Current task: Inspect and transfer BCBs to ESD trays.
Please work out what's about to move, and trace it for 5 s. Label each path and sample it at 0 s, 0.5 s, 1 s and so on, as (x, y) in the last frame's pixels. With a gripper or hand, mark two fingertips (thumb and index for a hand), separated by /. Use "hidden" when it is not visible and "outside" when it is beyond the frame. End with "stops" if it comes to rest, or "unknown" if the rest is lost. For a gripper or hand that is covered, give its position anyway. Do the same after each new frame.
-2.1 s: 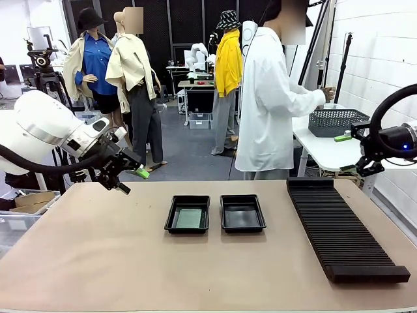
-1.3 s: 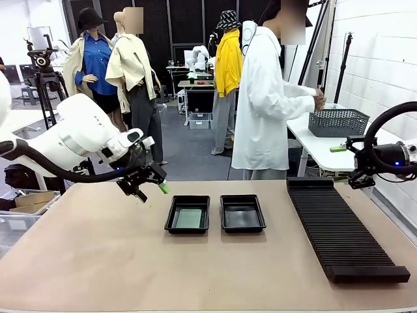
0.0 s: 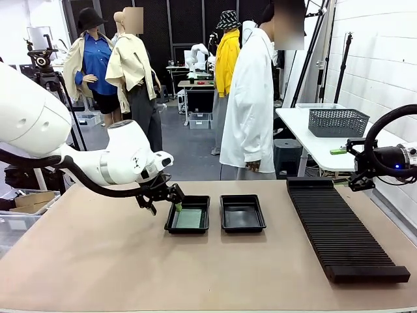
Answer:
black plastic tray: (188, 214) (188, 214) (188, 214) (188, 215) (188, 215) (178, 214) (168, 212) (158, 211) (133, 207) (115, 207) (97, 213)
green circuit board: (189, 218) (189, 218) (189, 219) (190, 220) (190, 220) (180, 218) (171, 217) (162, 216) (138, 212) (120, 212) (102, 219)
green circuit board: hidden hidden hidden hidden hidden hidden hidden (349, 76) (348, 72) (346, 71) (339, 80)
hand on the right: (258, 168)/(256, 171) (270, 165)/(268, 169) (284, 147)/(284, 151) (314, 124)/(317, 128) (339, 124)/(345, 127) (343, 107)/(348, 110) (348, 90)/(351, 94) (352, 73)/(354, 77) (351, 73)/(355, 77) (350, 74)/(355, 75) (341, 78)/(347, 78)
robot's left gripper: (180, 210)/(156, 214) (181, 212)/(161, 215) (177, 216)/(169, 217) (173, 217)/(173, 217) (173, 217)/(173, 217) (173, 216)/(172, 216) (160, 210)/(160, 210) (142, 209)/(142, 209) (118, 205)/(117, 205) (97, 206)/(97, 206) (80, 213)/(79, 213)

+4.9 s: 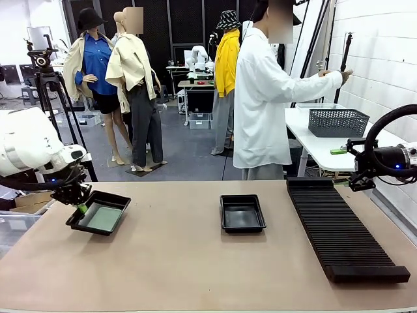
black plastic tray: (99, 213) (88, 214) (78, 215) (76, 215) (75, 217) (75, 219) stops
green circuit board: (104, 218) (94, 219) (84, 220) (81, 220) (81, 222) (81, 224) stops
green circuit board: (345, 74) (318, 105) (291, 135) (314, 186) (325, 202) (329, 207) (333, 212) stops
hand on the right: (347, 72)/(352, 72) (317, 101)/(323, 103) (287, 129)/(293, 135) (312, 180)/(317, 186) (317, 185)/(323, 191) (314, 179)/(321, 183) (311, 172)/(318, 174) (286, 140)/(286, 145) (245, 162)/(244, 167) (259, 163)/(257, 168) (259, 162)/(257, 166)
robot's left gripper: (83, 212)/(82, 212) (68, 215)/(67, 216) (60, 216)/(59, 216) (59, 216)/(59, 216) (63, 213)/(56, 215) (70, 202)/(53, 208) (70, 190)/(47, 199) stops

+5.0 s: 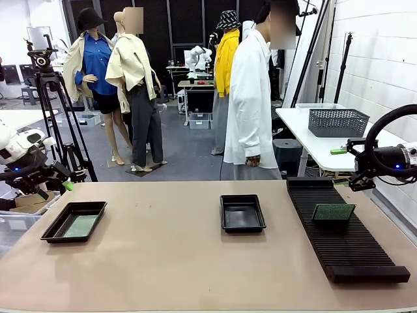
hand on the right: (259, 162)/(257, 166) (270, 165)/(267, 169) (281, 167)/(277, 171) stops
robot's left gripper: (70, 190)/(48, 198) (70, 190)/(48, 198) (72, 188)/(50, 198) (64, 160)/(53, 182) (50, 152)/(48, 177) (43, 154)/(45, 177) stops
robot's right gripper: (333, 182)/(331, 154) (333, 182)/(331, 154) (333, 182)/(331, 154) (333, 182)/(331, 154) (333, 182)/(331, 154) (333, 182)/(331, 154) (333, 182)/(331, 154) (329, 182)/(326, 155) (320, 182)/(315, 162) (327, 177)/(329, 165) (324, 173)/(331, 172)

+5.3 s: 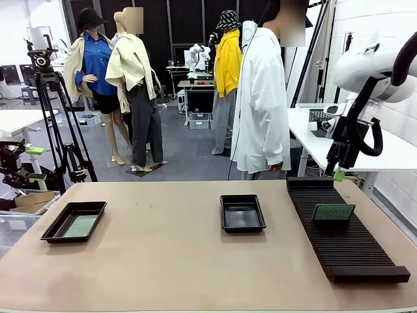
green circuit board: (334, 213) (334, 213) (334, 213) (334, 213) (334, 213) (334, 213) (334, 213) (334, 213) (333, 211) (333, 209) (331, 195)
robot's right gripper: (327, 175)/(336, 179) (333, 183)/(343, 193) (336, 186)/(346, 202) (336, 192)/(345, 208) (333, 198)/(339, 214) (332, 201)/(338, 217) (332, 204)/(337, 217) (334, 210)/(336, 214) (333, 208)/(334, 209) (334, 207)/(334, 207) (333, 192)/(333, 193)

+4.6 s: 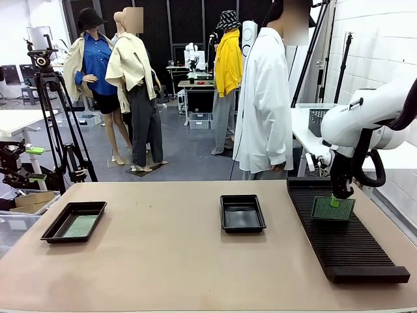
green circuit board: (333, 208) (331, 192) (321, 188) (311, 183) (299, 179) (283, 179) (268, 187) (257, 193) (250, 203) (245, 212) (243, 211)
robot's right gripper: (334, 205)/(334, 205) (332, 189)/(332, 189) (329, 179)/(329, 180) (316, 177)/(315, 177) (299, 173)/(298, 173) (286, 176)/(286, 175) (270, 182)/(270, 182) (259, 187)/(258, 187) (252, 199)/(251, 198) (248, 211)/(248, 211) (245, 208)/(244, 207)

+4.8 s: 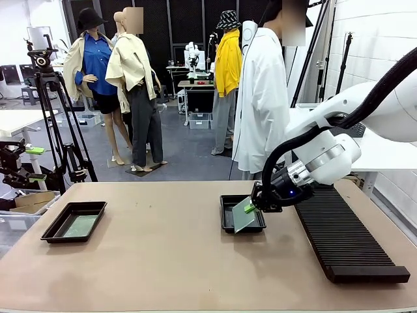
green circuit board: (244, 214) (241, 207) (240, 206) (239, 207) (239, 207) (240, 209) (243, 213) (244, 216) stops
robot's right gripper: (246, 211)/(246, 211) (244, 205)/(243, 205) (241, 202)/(241, 201) (242, 205)/(241, 205) (242, 205)/(241, 204) (242, 205)/(241, 204) (247, 210)/(240, 202) (257, 202)/(240, 189) (265, 192)/(244, 182) stops

